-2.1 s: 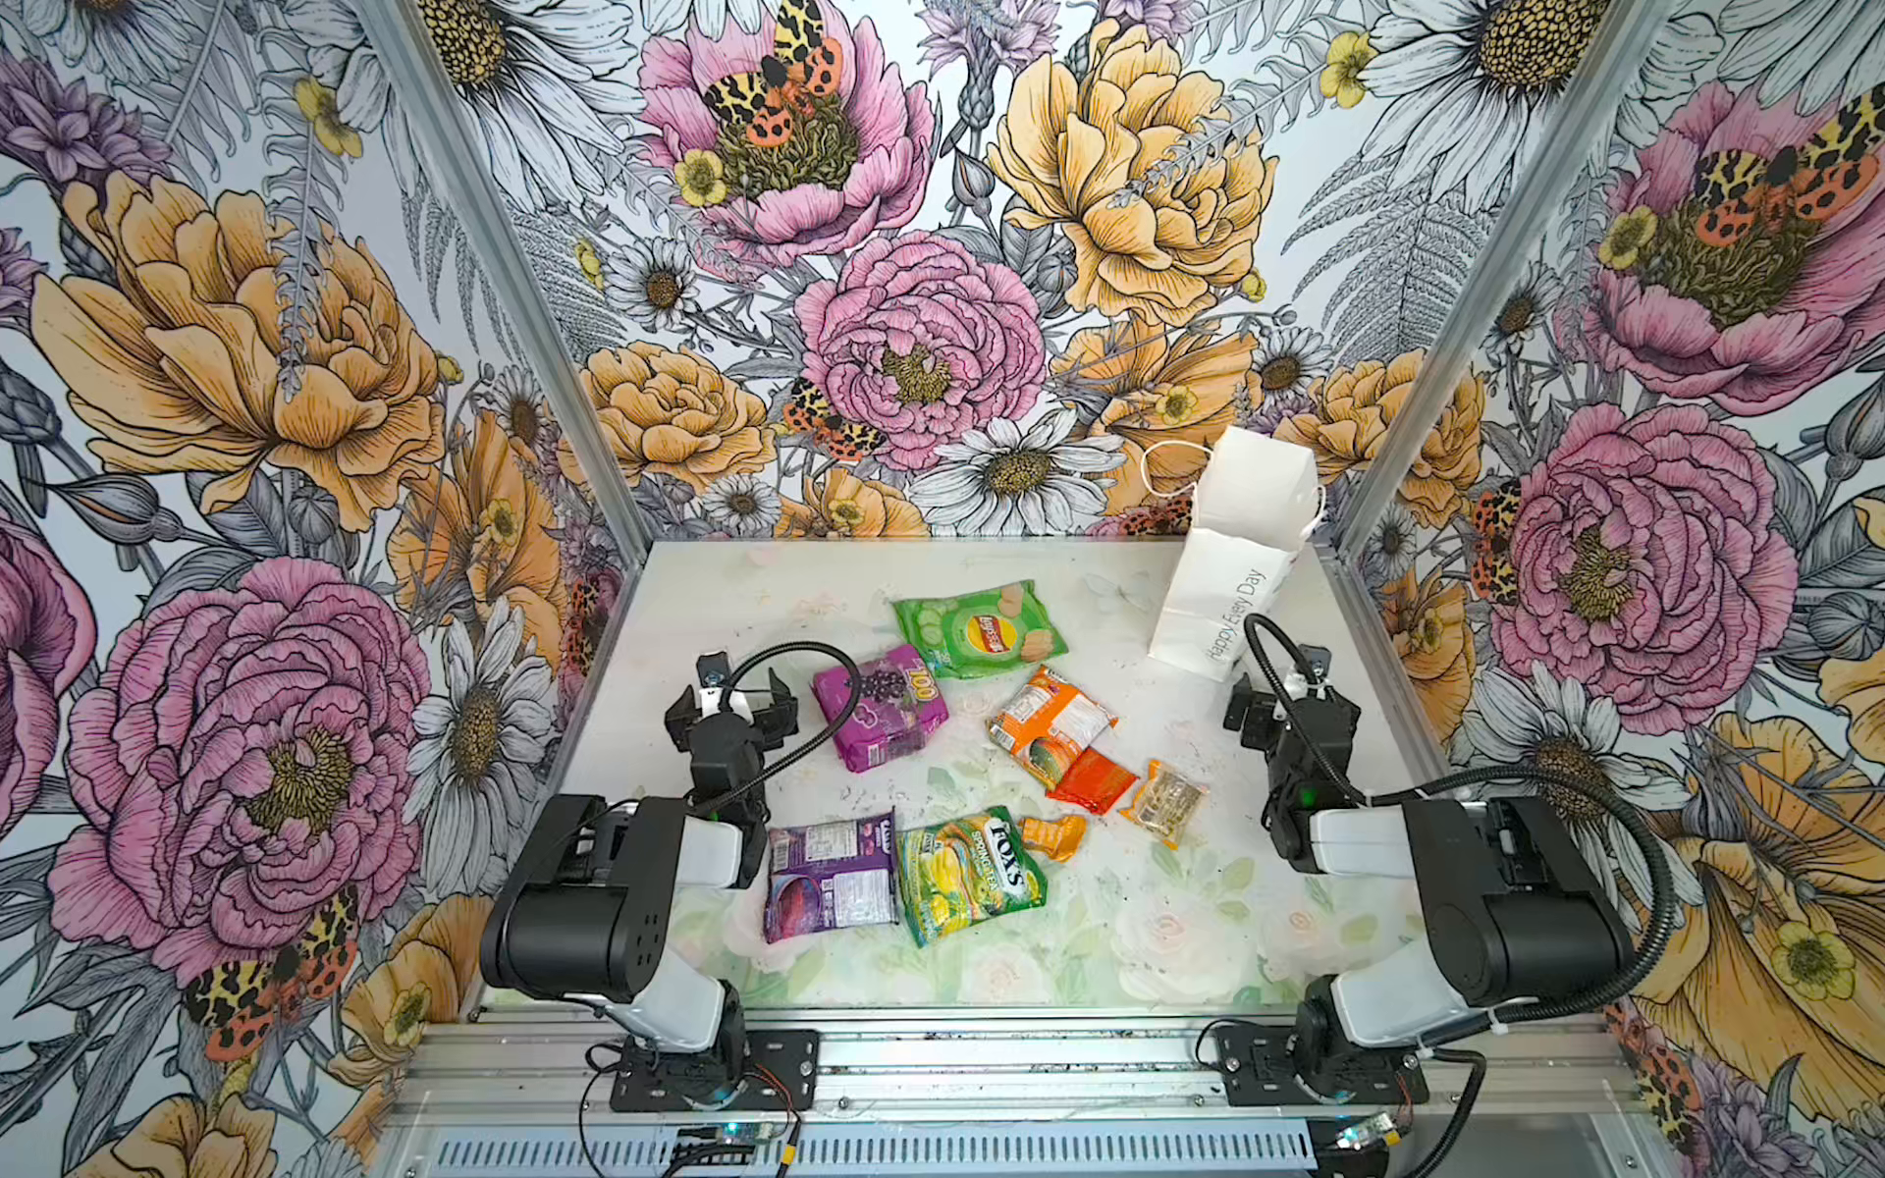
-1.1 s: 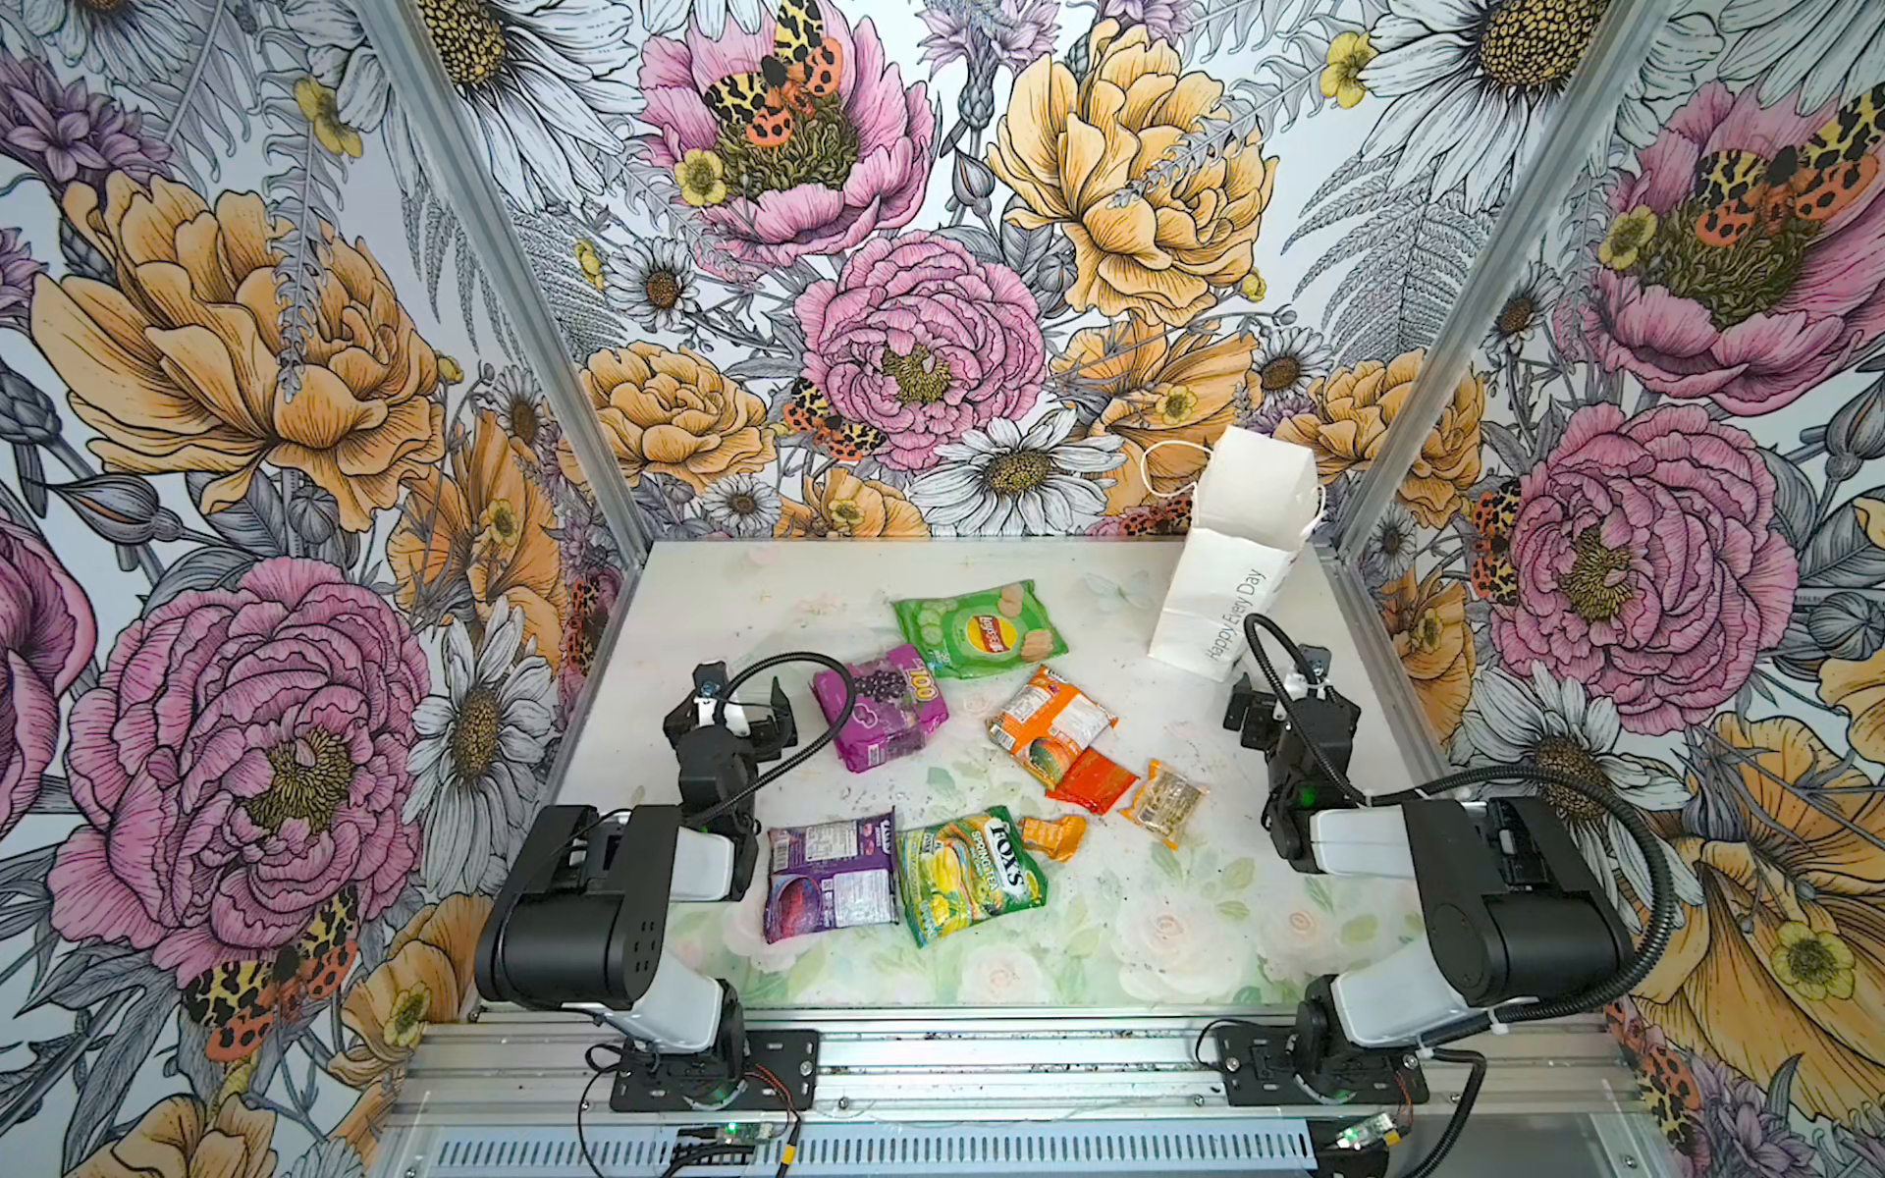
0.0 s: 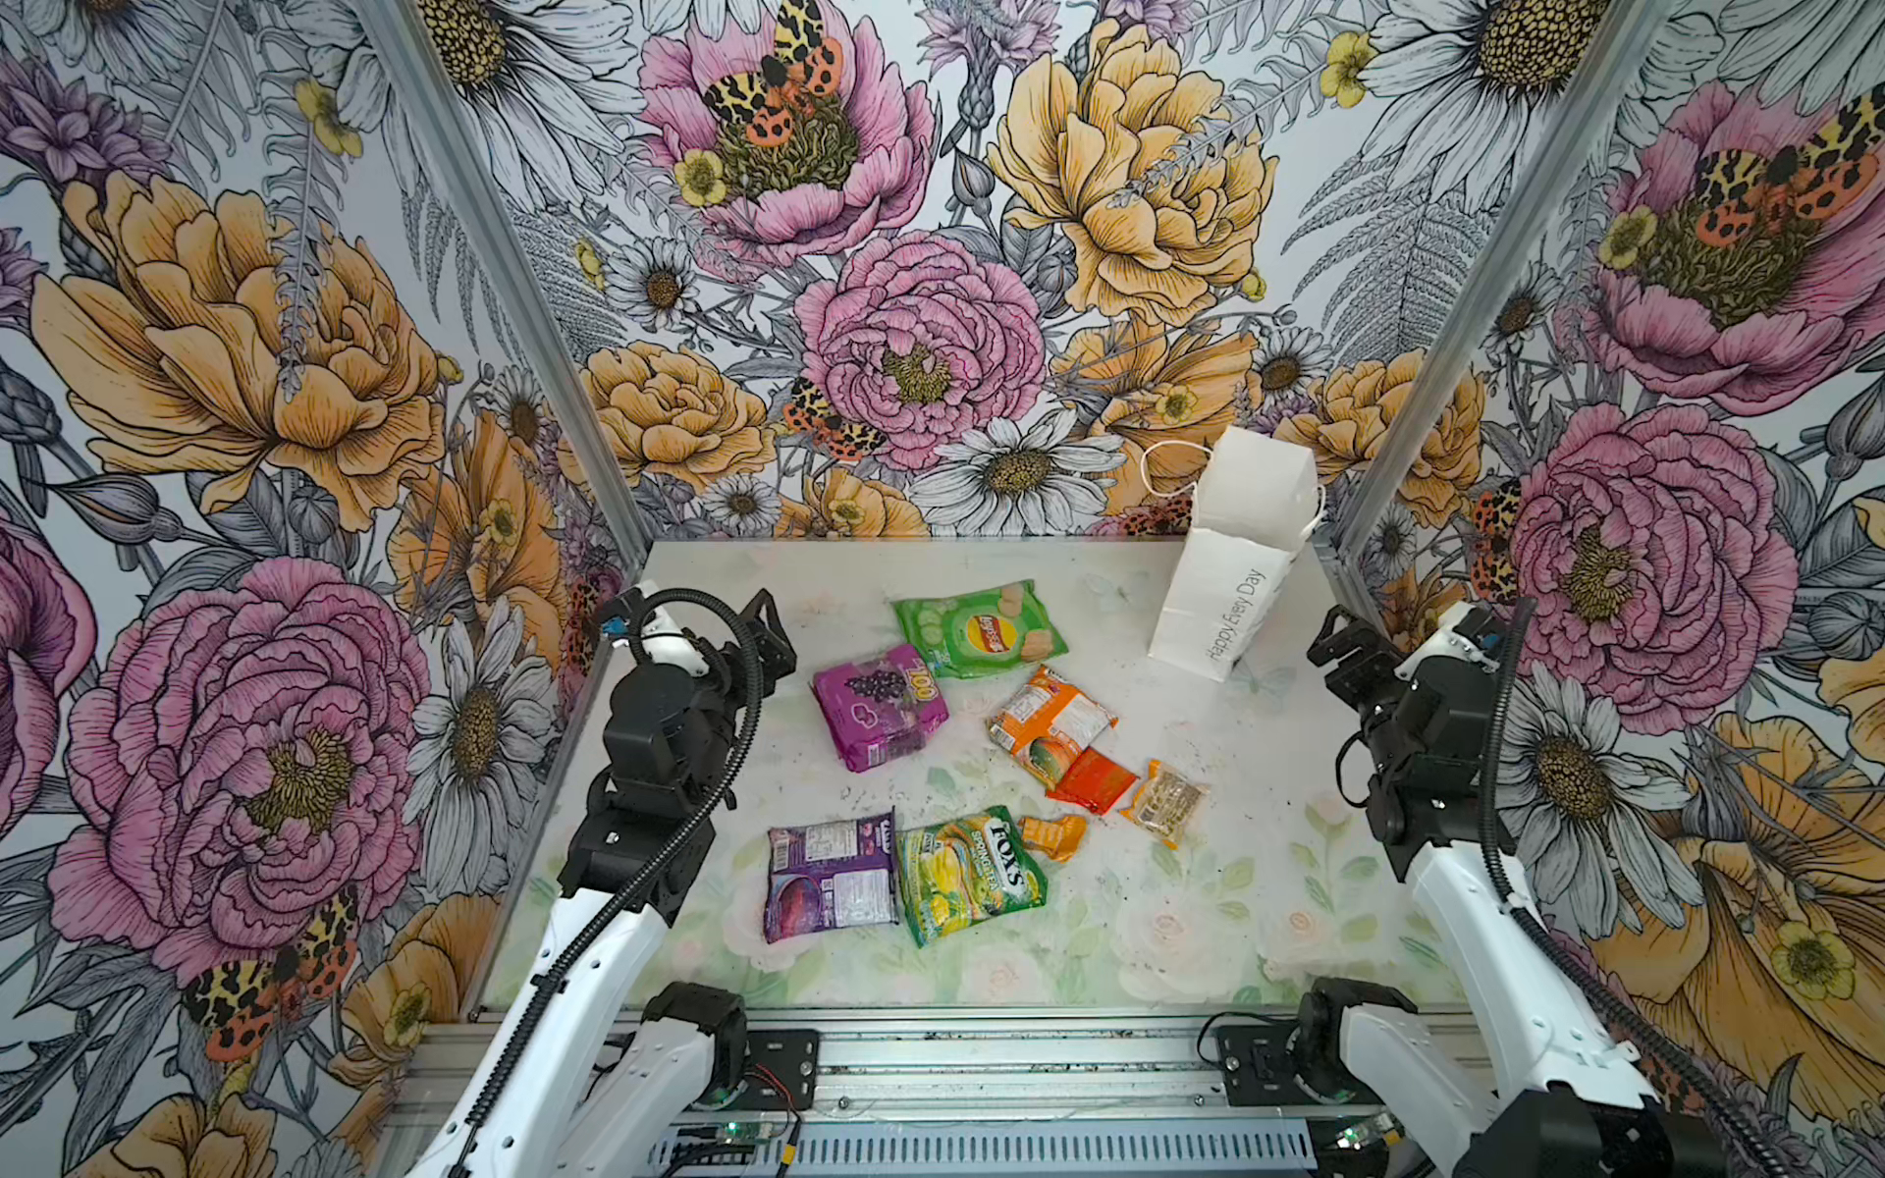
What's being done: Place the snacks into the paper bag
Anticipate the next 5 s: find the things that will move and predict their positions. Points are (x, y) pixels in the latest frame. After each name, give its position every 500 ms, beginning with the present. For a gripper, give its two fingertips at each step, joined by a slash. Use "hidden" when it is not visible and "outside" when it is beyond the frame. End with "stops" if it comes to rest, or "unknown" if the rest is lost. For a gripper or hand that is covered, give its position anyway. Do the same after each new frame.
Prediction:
white paper bag: (1234, 551) (1234, 551) (1234, 551) (1234, 551) (1230, 555) (1242, 578) (1266, 613) (1283, 662) stops
robot's left gripper: (698, 632)/(772, 598) (762, 625)/(840, 610) (747, 639)/(830, 628) (744, 645)/(829, 634) (740, 647)/(825, 636) (736, 647)/(821, 636) (755, 656)/(838, 648) (936, 637)/(1011, 644) (1016, 612)/(1084, 619) (1033, 632)/(1086, 651) (1026, 640)/(1059, 655)
robot's right gripper: (1335, 609)/(1394, 658) (1347, 512)/(1408, 559) (1312, 480)/(1364, 521) (1308, 492)/(1355, 522) (1279, 516)/(1318, 534) (1302, 534)/(1304, 535) (1339, 574)/(1341, 575) (1354, 655)/(1356, 656) (1362, 672)/(1364, 673) stops

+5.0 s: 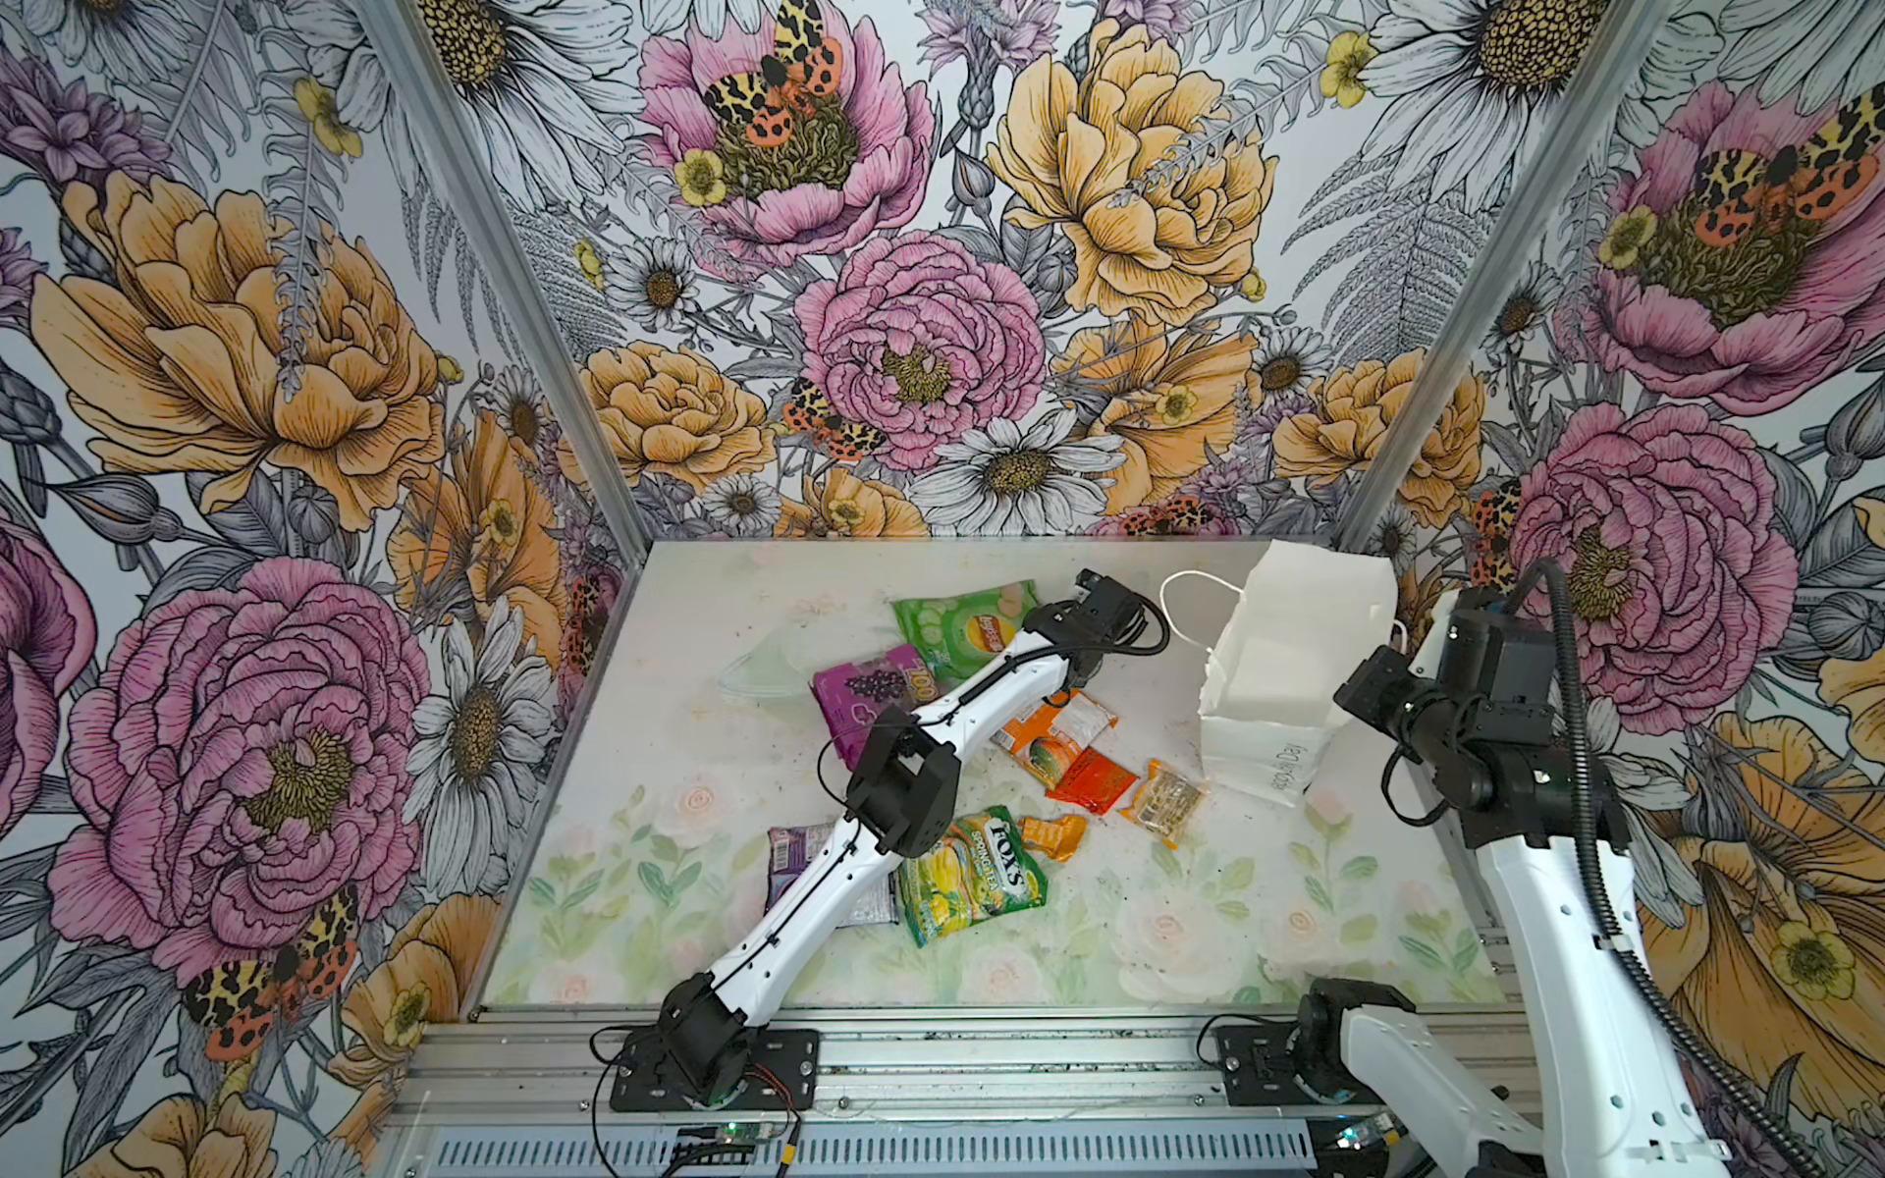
white paper bag: (1293, 669) (1293, 669) (1246, 657) (1210, 651) (1189, 645) (1168, 645) (1149, 645) (1135, 641) (1130, 632) (1141, 633) (1181, 641)
green Lay's chips bag: (981, 627) (969, 630) hidden (997, 583) (1049, 543) (1128, 548) (1178, 560) (1172, 577) hidden hidden (1187, 642)
robot's left gripper: (1027, 638)/(1061, 654) (1020, 650)/(1021, 650) (985, 564)/(987, 564) (998, 508)/(999, 508) (1087, 437)/(1089, 437) (1187, 432)/(1190, 433) (1202, 445)/(1204, 446) (1182, 489)/(1183, 490) (1156, 561)/(1158, 562) (1139, 553)/(1144, 557) (1120, 534)/(1180, 567)
robot's right gripper: (1363, 671)/(1365, 672) (1361, 670)/(1363, 671) (1315, 649)/(1316, 651) (1259, 627)/(1261, 628) (1242, 616)/(1244, 617) (1215, 599)/(1216, 600) (1199, 596)/(1200, 596) (1191, 595)/(1193, 596) (1193, 596)/(1194, 596) (1204, 596)/(1205, 597) (1240, 599)/(1242, 599)

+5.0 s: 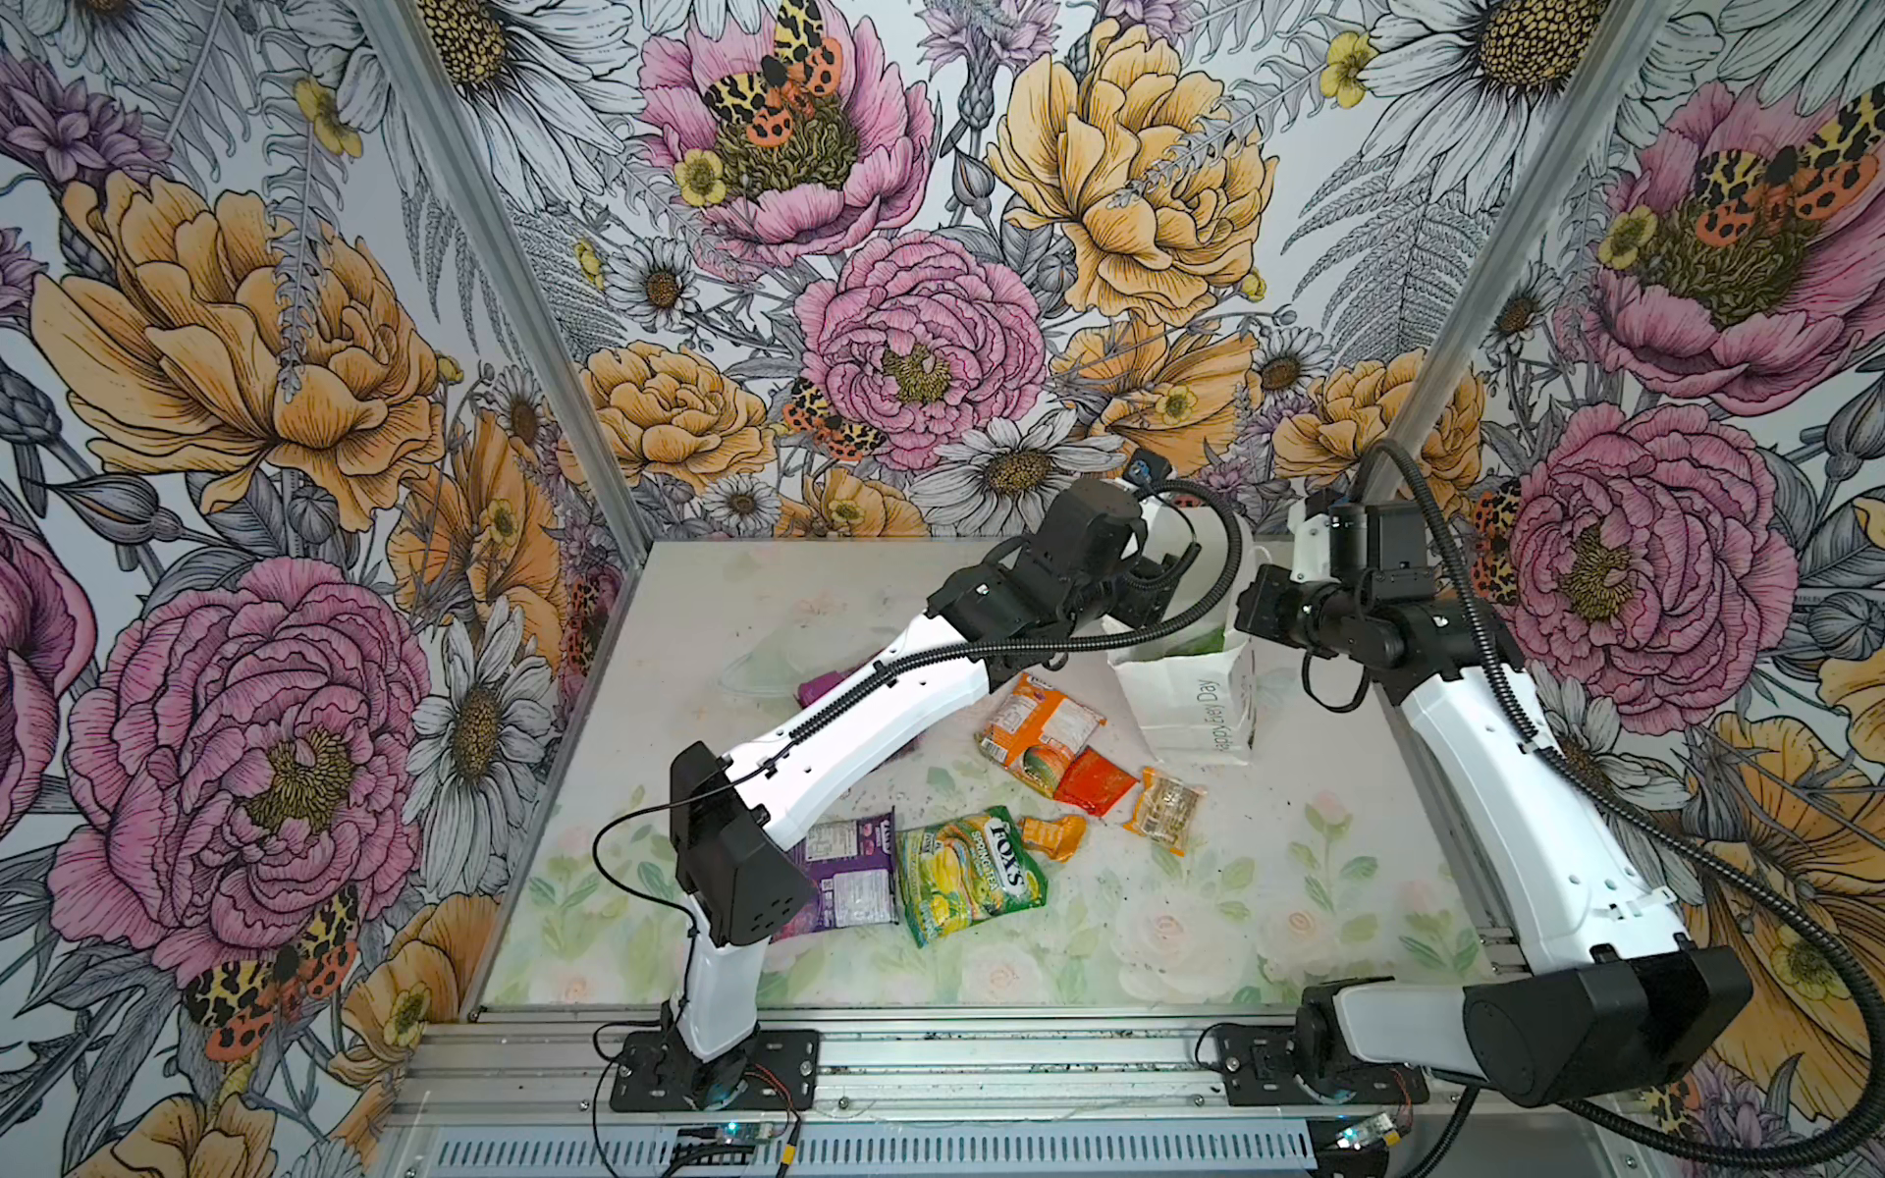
white paper bag: (1184, 642) (1225, 642) (1242, 653) (1248, 660) (1243, 660) (1243, 660) (1243, 660) (1243, 660) (1243, 660) (1233, 657) (1194, 645)
green Lay's chips bag: (1187, 642) (1222, 663) (1237, 689) hidden hidden hidden hidden hidden hidden hidden hidden
magenta grape snack bag: (875, 716) (875, 716) (875, 716) (874, 717) (869, 722) (907, 716) (907, 716) (902, 716) (899, 715) (914, 707) (952, 673)
robot's left gripper: (1114, 532)/(1176, 563) (931, 571)/(1006, 575) (861, 641)/(934, 646) (876, 666)/(943, 668) (856, 694)/(922, 692) (942, 712)/(1003, 735) (911, 688)/(969, 721) (914, 702)/(948, 728) (923, 708)/(927, 711) (932, 691)/(937, 693) (941, 645)/(947, 646)
robot's right gripper: (1242, 599)/(1244, 600) (1298, 623)/(1299, 624) (1303, 634)/(1306, 635) (1302, 640)/(1304, 640) (1297, 636)/(1299, 637) (1296, 636)/(1298, 637) (1287, 636)/(1289, 637) (1287, 636)/(1288, 637) (1287, 636)/(1288, 637) (1281, 634)/(1283, 635) (1246, 619)/(1248, 620)

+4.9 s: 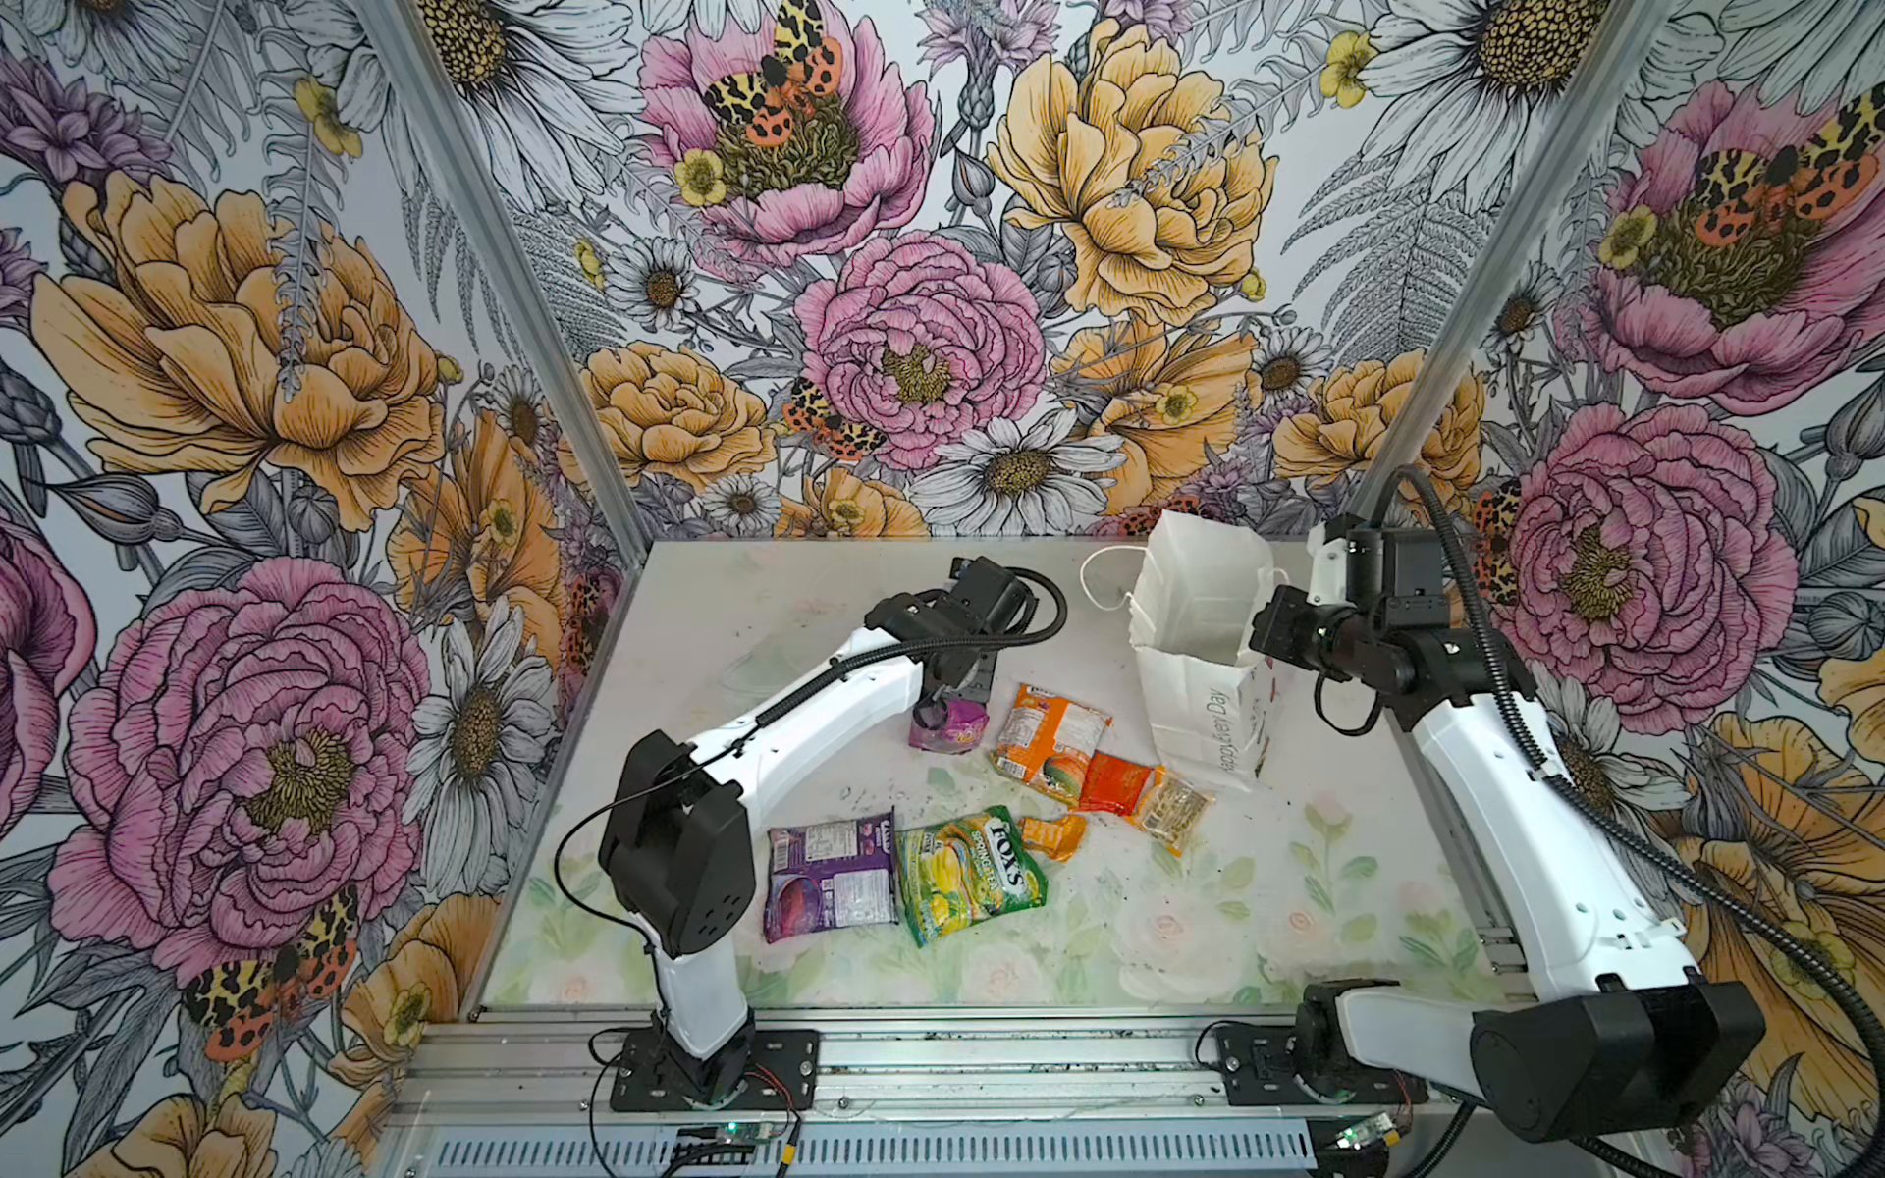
white paper bag: (1205, 648) (1166, 639) (1143, 639) (1121, 637) (1105, 634) (1102, 634) (1102, 636) (1107, 636) (1125, 638) (1113, 657) (1114, 657)
green Lay's chips bag: hidden (1167, 674) (1152, 670) (1132, 663) (1120, 656) (1118, 656) (1113, 661) (1111, 655) (1115, 651) (1122, 666) (1123, 666)
magenta grape snack bag: (948, 692) (964, 620) (996, 558) (1068, 571) (1103, 620) (1100, 634) (1086, 623) (1095, 650) (1105, 653) (1122, 689) (1123, 689)
robot's left gripper: (943, 666)/(949, 667) (930, 600)/(937, 600) (981, 525)/(988, 525) (1070, 531)/(1077, 531) (1087, 588)/(1093, 588) (1084, 600)/(1090, 600) (1073, 605)/(1078, 605) (1087, 626)/(1093, 625) (1099, 619)/(1120, 617) (1068, 608)/(1122, 605) (982, 619)/(1050, 603)
robot's right gripper: (1258, 620)/(1260, 620) (1221, 622)/(1223, 622) (1195, 620)/(1197, 621) (1171, 613)/(1173, 613) (1169, 612)/(1171, 612) (1164, 611)/(1166, 610) (1157, 617)/(1159, 616) (1158, 618)/(1160, 617) (1169, 623)/(1171, 623) stops

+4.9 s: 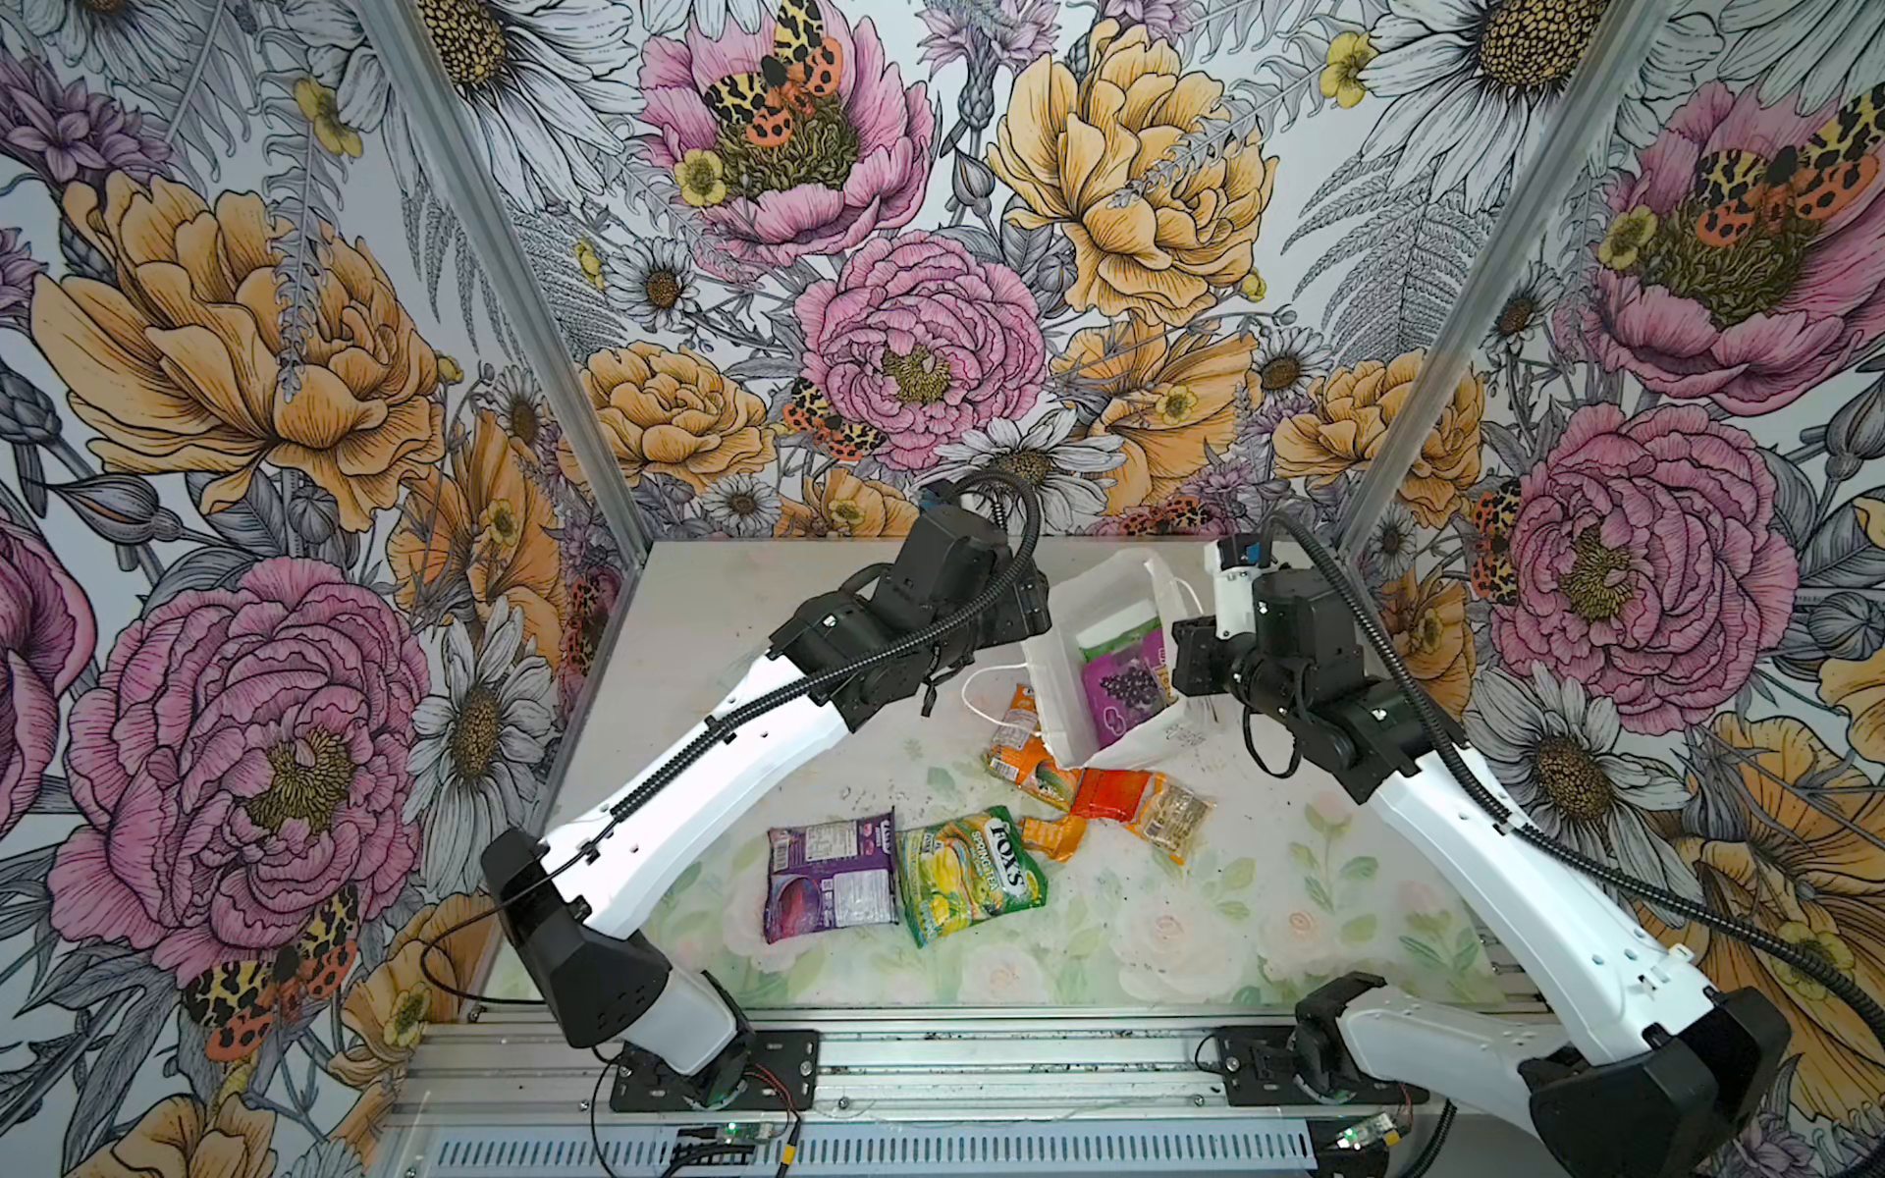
white paper bag: (1113, 657) (1116, 657) (1154, 650) (1237, 654) (1258, 719) (1219, 727) (1093, 708) (1054, 698) (1094, 681) (1112, 673) (1119, 666)
green Lay's chips bag: (1122, 666) (1125, 666) (1155, 657) (1234, 657) (1255, 730) (1208, 730) (1088, 717) (1054, 698) (1096, 683) (1115, 679) (1124, 678)
magenta grape snack bag: (1122, 689) (1125, 689) (1155, 683) (1237, 692) (1258, 748) (1211, 748) (1090, 733) (1051, 719) (1091, 704) (1107, 698) (1113, 696)
purple and white snack bag: (831, 878) (831, 878) (831, 878) (831, 878) (831, 878) (831, 878) (818, 882) (769, 898) stops
green and yellow Fox's candy bag: (969, 872) (969, 872) (969, 872) (969, 872) (969, 872) (969, 872) (956, 879) (916, 895) stops
orange and white snack packet: (1037, 748) (1037, 748) (1039, 748) (1040, 754) (1040, 754) (1040, 757) (975, 762) (895, 745) stops
small red packet: (1107, 789) (1107, 789) (1107, 789) (1107, 789) (1107, 789) (1107, 789) (1021, 806) (957, 813) stops
clear packet of tan snacks: (1169, 816) (1169, 816) (1169, 816) (1178, 830) (1178, 833) (1169, 842) (1099, 881) stops
robot's left gripper: (981, 603)/(1048, 587) (1012, 685)/(1070, 672) (1082, 680)/(1083, 679) (1189, 661)/(1191, 661) (1211, 708)/(1213, 708) (1138, 716)/(1139, 716) (997, 704)/(999, 704) (990, 677)/(992, 676) (1046, 653)/(1048, 653) (1048, 627)/(1085, 626) (993, 597)/(1081, 595)
robot's right gripper: (1176, 628)/(1179, 628) (1179, 627)/(1181, 627) (1201, 623)/(1203, 623) (1296, 624)/(1299, 625) (1329, 685)/(1332, 685) (1256, 680)/(1258, 680) (1125, 674)/(1127, 674) (1124, 657)/(1126, 657) (1186, 642)/(1188, 642) stops

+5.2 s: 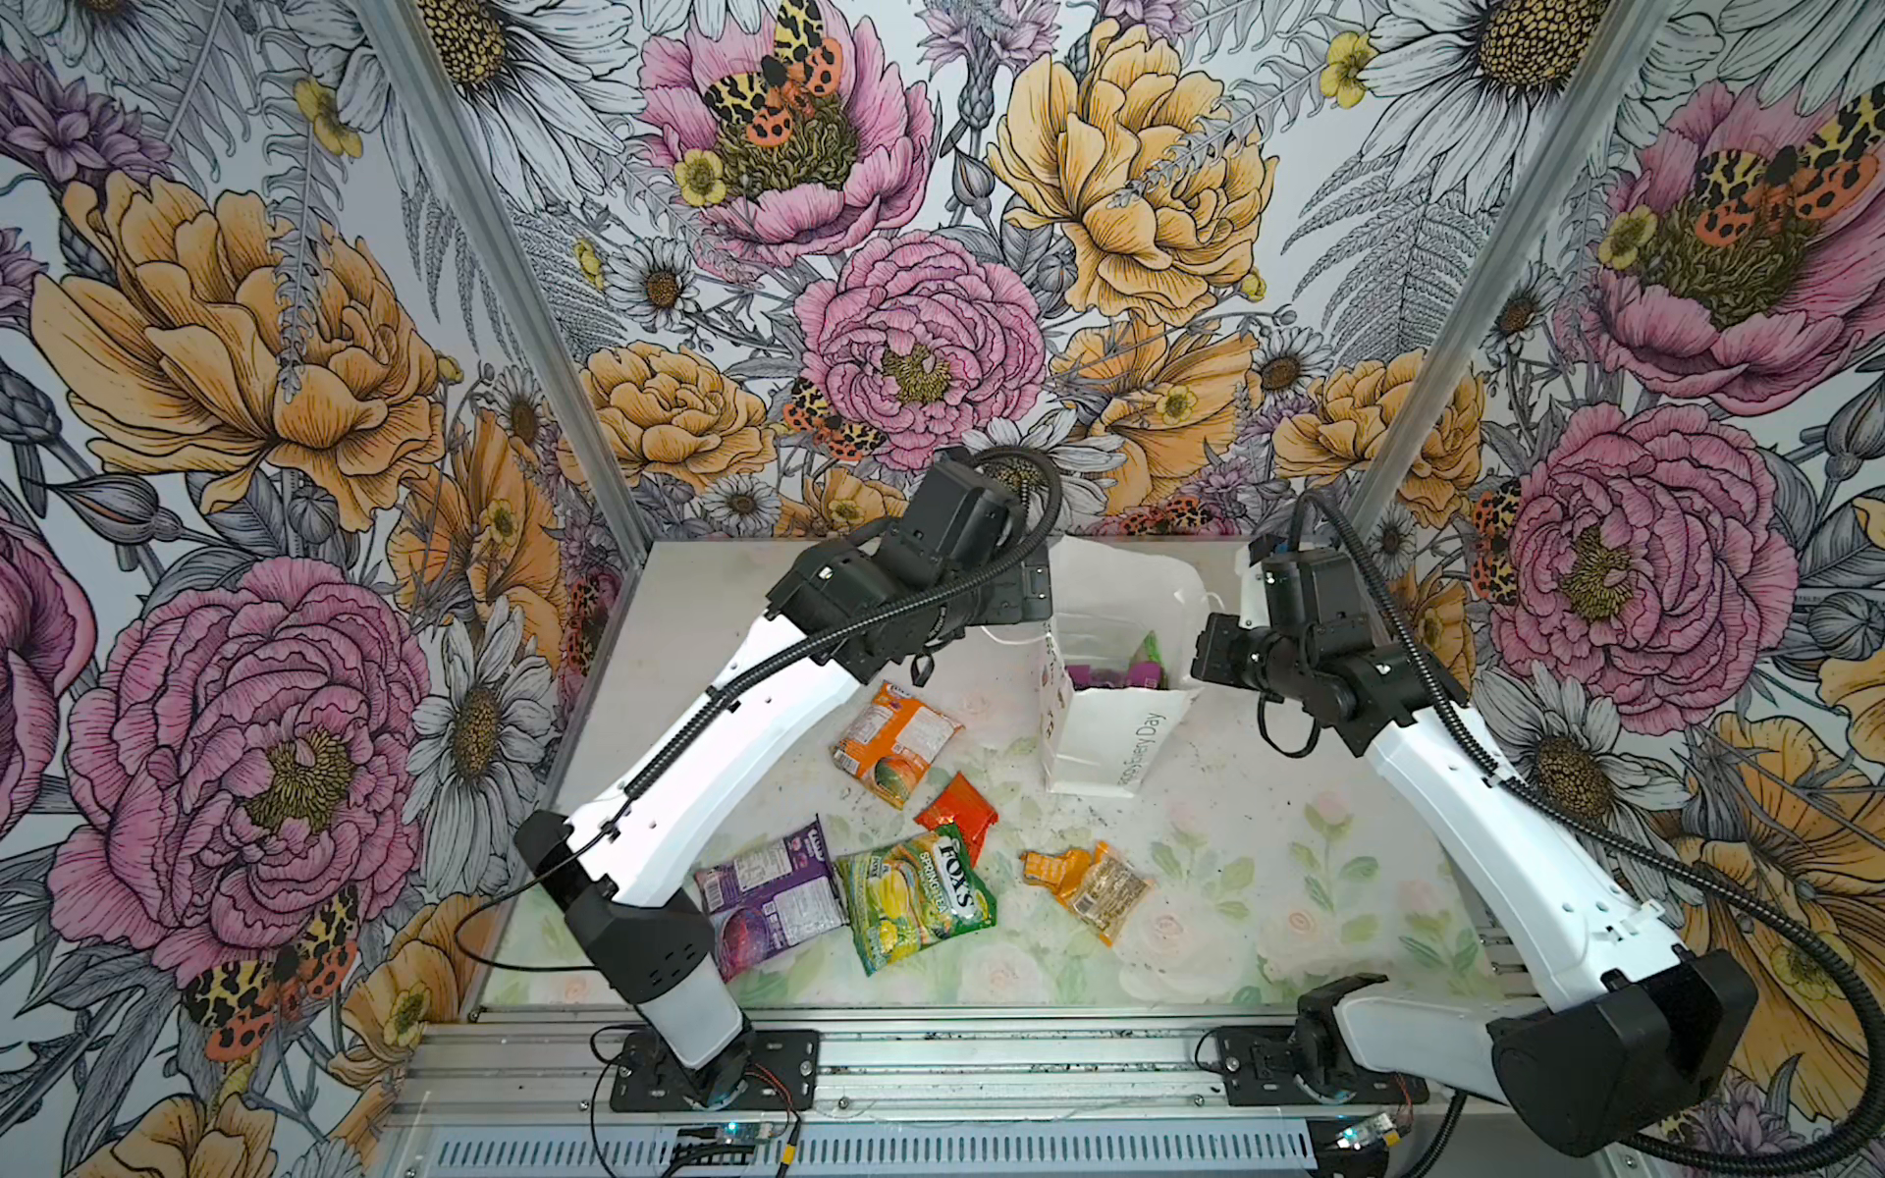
purple and white snack bag: (769, 898) (769, 898) (769, 898) (769, 898) (770, 899) (774, 901) (795, 886) hidden (792, 822) (781, 835) (781, 839)
green and yellow Fox's candy bag: (916, 895) (916, 895) (916, 895) (916, 895) (915, 894) (913, 890) (926, 883) (916, 834) stops
robot's left gripper: (949, 580)/(1040, 573) (794, 635)/(875, 601) (789, 755)/(864, 716) (811, 837)/(876, 810) (803, 876)/(850, 856) (823, 873)/(834, 869) (852, 856)/(853, 855) (853, 791)/(854, 791) (846, 800)/(848, 800) (835, 823)/(843, 821) (835, 819)/(837, 818)

